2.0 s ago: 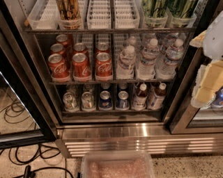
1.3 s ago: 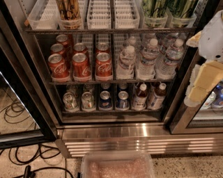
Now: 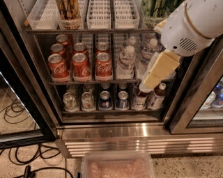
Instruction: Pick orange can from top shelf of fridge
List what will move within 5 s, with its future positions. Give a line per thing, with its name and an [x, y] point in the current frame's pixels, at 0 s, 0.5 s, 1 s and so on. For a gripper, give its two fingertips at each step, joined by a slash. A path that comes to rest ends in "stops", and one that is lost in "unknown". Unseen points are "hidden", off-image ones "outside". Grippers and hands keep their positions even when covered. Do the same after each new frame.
robot gripper: [143, 89]/[155, 29] [112, 80]/[144, 23] [83, 63]/[134, 16] [76, 54]/[129, 6] [61, 58]/[114, 3] [52, 53]/[102, 0] [54, 43]/[106, 0] [60, 45]/[113, 11] [55, 45]/[109, 10] [50, 42]/[103, 7] [48, 38]/[100, 1]

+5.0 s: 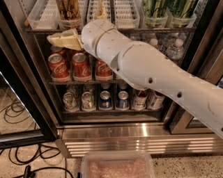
orange can: [69, 11] [69, 11] [69, 11] [69, 11] [68, 10] [66, 9] [66, 9] [66, 5] [67, 2] [68, 1] [70, 1]
robot gripper: [48, 38]/[100, 1] [46, 36]/[97, 0] [44, 33]/[93, 0] [44, 26]/[89, 0] [49, 15]/[82, 0] [53, 10]/[76, 0] [53, 10]/[76, 0] [53, 5]/[76, 0] [54, 2]/[77, 0] [55, 1]/[78, 0] [56, 0]/[80, 0]

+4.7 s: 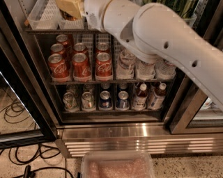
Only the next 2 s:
orange can: [68, 1] [70, 1] [80, 14] [93, 31] [108, 42]
robot gripper: [55, 0]/[78, 0] [57, 0]/[80, 0] [66, 16]/[87, 8] [81, 35]/[97, 18] [97, 46]/[111, 27]

